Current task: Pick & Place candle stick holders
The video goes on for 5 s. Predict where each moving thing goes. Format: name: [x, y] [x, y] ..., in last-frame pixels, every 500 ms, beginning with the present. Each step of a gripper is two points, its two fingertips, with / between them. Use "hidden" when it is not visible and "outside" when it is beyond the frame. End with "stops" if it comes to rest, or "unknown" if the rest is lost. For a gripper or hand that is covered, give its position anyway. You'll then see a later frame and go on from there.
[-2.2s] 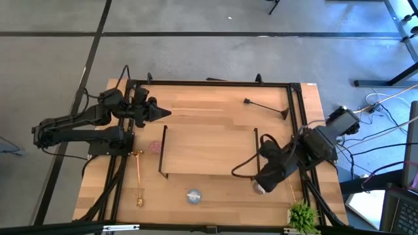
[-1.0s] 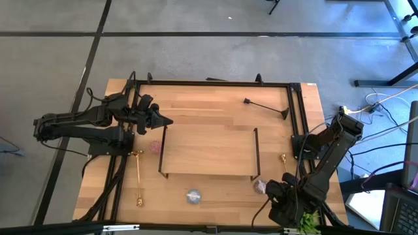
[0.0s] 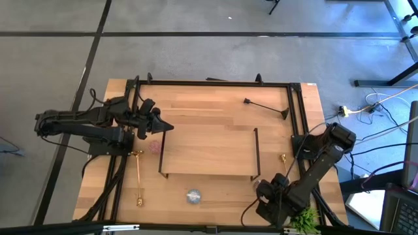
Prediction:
robot's left gripper: [174, 128]/[174, 128] [174, 132]/[174, 132] [174, 132]/[174, 132] [174, 131]/[174, 131] [174, 130]/[174, 130] [173, 134]/[173, 134] [166, 143]/[166, 143] [168, 139]/[168, 139] [176, 142]/[176, 142] [186, 170]/[186, 170] [185, 175]/[185, 175]
robot's right gripper: [259, 200]/[266, 188] [257, 195]/[265, 183] [262, 197]/[270, 186] [263, 192]/[272, 182] [261, 189]/[270, 178] [259, 193]/[268, 182] [264, 206]/[271, 194] [266, 218]/[270, 203] [266, 205]/[265, 188] [268, 203]/[269, 188] [267, 203]/[265, 189]

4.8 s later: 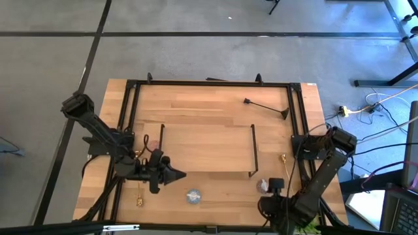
robot's left gripper: [186, 175]/[186, 175] [185, 175]/[185, 175] [186, 173]/[186, 173] [191, 164]/[191, 164] [194, 163]/[194, 163] [194, 167]/[194, 167] [191, 171]/[191, 171] [190, 171]/[190, 172] stops
robot's right gripper: [266, 206]/[266, 192] [269, 215]/[266, 200] [264, 214]/[263, 199] [266, 196]/[266, 184] [266, 192]/[266, 181] [263, 203]/[262, 192] [263, 207]/[263, 196] [263, 205]/[263, 194] [264, 202]/[264, 187] [263, 193]/[265, 176] [263, 194]/[265, 178]

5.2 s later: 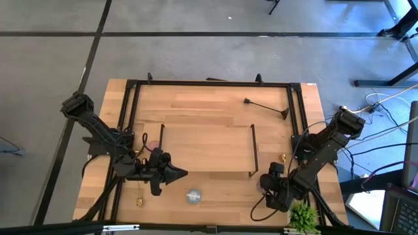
pink glittery candle holder: [263, 186] [263, 186] hidden hidden hidden hidden hidden hidden hidden [261, 197] [254, 202]
robot's right gripper: [263, 194]/[265, 178] [261, 192]/[264, 176] [260, 197]/[262, 181] [263, 194]/[265, 180] [259, 195]/[262, 179] [257, 192]/[260, 176] [256, 191]/[260, 176] [257, 192]/[260, 180] [259, 197]/[261, 184] [258, 203]/[261, 190] [251, 212]/[253, 198]

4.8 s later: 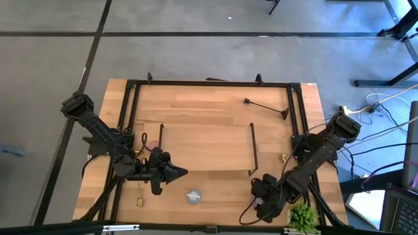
pink glittery candle holder: [259, 201] [248, 203] [232, 183] [215, 162] [199, 142] [199, 127] [200, 124] [201, 123] [202, 123] [203, 119] [206, 111]
robot's left gripper: [187, 172]/[187, 172] [185, 165]/[185, 165] [180, 158]/[180, 158] [176, 149]/[176, 149] [160, 132]/[160, 132] [171, 134]/[171, 134] [192, 137]/[192, 137] [175, 121]/[176, 121] [155, 128]/[155, 130] [156, 134]/[159, 149] [189, 129]/[199, 144]
robot's right gripper: [254, 208]/[257, 195] [244, 211]/[246, 197] [227, 203]/[229, 187] [207, 185]/[209, 169] [195, 146]/[196, 133] [196, 126]/[195, 116] [200, 125]/[196, 116] [200, 126]/[196, 116] [201, 127]/[196, 116] [203, 125]/[197, 114] [206, 113]/[199, 104]

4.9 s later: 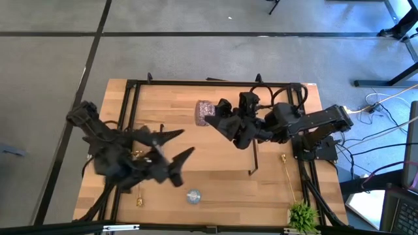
pink glittery candle holder: [205, 113] [209, 104] [213, 94] [217, 85] [214, 86] [212, 88] [210, 89] [210, 92] [209, 95] [209, 98] [209, 101]
robot's left gripper: [184, 131]/[193, 147] [190, 108]/[201, 124] [190, 91]/[205, 106] [205, 92]/[216, 106] [203, 90]/[215, 102] [206, 88]/[218, 101] [206, 89]/[219, 101] [206, 89]/[219, 103] [206, 87]/[218, 100] [205, 84]/[217, 97] [205, 89]/[216, 101]
robot's right gripper: [205, 115]/[199, 106] [212, 102]/[204, 94] [220, 87]/[209, 81] [222, 84]/[207, 79] [221, 80]/[206, 76] [216, 87]/[202, 83] [213, 89]/[200, 85] [214, 93]/[199, 89] [214, 99]/[199, 95] [214, 106]/[199, 101] [214, 107]/[199, 102]

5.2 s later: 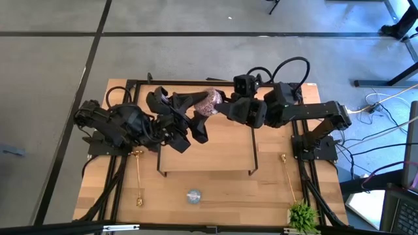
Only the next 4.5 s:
pink glittery candle holder: [208, 102] [197, 94] [188, 89] [197, 97] [201, 109] [204, 121] [205, 128] [203, 131] [202, 134] [202, 135]
robot's left gripper: [206, 92]/[215, 102] [200, 88]/[209, 97] [180, 75]/[190, 85] [197, 89]/[205, 98] [202, 98]/[209, 106] [207, 116]/[211, 125] [203, 126]/[206, 134] [200, 128]/[203, 135] [199, 128]/[201, 135] [202, 132]/[203, 137]
robot's right gripper: [213, 107]/[198, 102] [213, 109]/[198, 104] [222, 151]/[204, 147] [211, 190]/[206, 181] [224, 165]/[225, 160] [235, 161]/[237, 158] [236, 160]/[239, 158] [216, 156]/[218, 155] [212, 134]/[210, 138] [211, 135]/[209, 140]

